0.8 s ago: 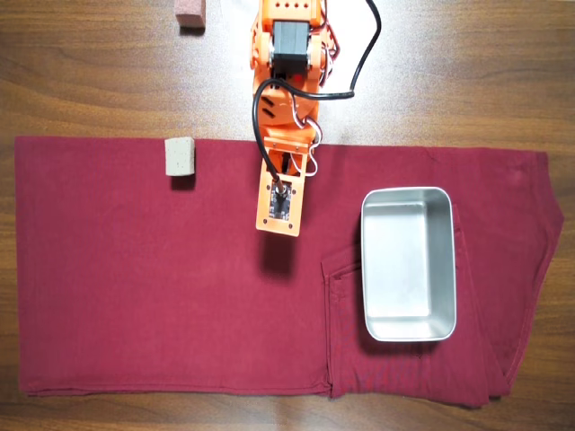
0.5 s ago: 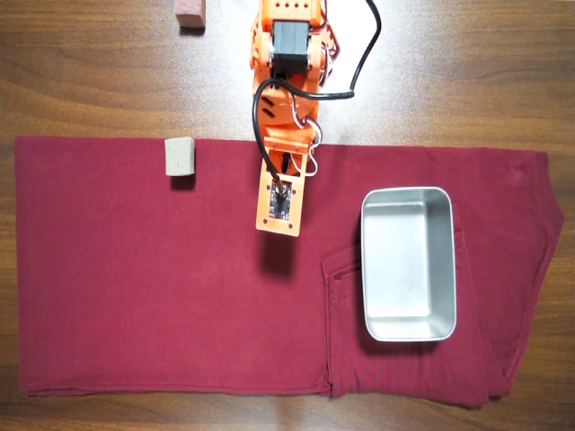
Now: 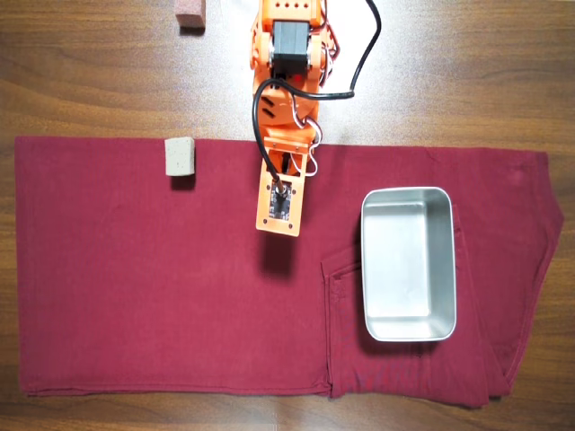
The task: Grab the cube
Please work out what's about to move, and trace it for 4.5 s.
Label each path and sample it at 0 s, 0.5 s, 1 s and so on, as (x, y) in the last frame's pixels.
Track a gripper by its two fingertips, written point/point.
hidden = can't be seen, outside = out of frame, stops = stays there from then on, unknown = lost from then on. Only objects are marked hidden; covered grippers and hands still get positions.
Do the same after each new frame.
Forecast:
gray cube: (180, 156) (180, 156) (180, 156) (180, 156) hidden hidden hidden hidden hidden (385, 226)
orange gripper: (284, 199)/(277, 198) (284, 199)/(277, 198) (235, 172)/(199, 169) (201, 157)/(155, 152) (192, 158)/(160, 153) (230, 174)/(206, 171) (339, 213)/(312, 214) (413, 243)/(386, 246) (349, 234)/(332, 236) (285, 226)/(278, 226)

